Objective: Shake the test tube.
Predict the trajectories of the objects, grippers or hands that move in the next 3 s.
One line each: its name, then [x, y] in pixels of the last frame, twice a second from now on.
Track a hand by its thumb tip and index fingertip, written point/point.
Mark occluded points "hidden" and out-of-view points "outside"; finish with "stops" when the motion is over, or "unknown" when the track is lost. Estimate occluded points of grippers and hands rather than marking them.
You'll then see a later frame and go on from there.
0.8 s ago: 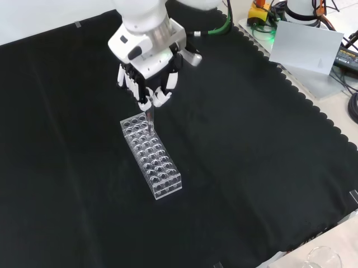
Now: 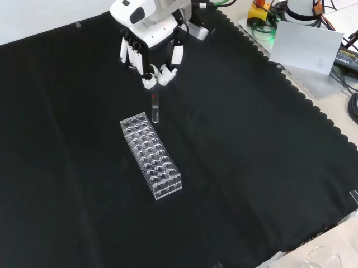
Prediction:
clear glass test tube: [155, 98] [153, 95] [150, 92] [126, 61] [123, 61] [153, 96] [156, 99]
white five-fingered robot hand: [161, 79]/[150, 84] [159, 77]/[149, 82] [157, 75]/[148, 79] [133, 48]/[123, 50] [130, 46]/[119, 48] [160, 74]/[150, 79] [163, 79]/[152, 83]

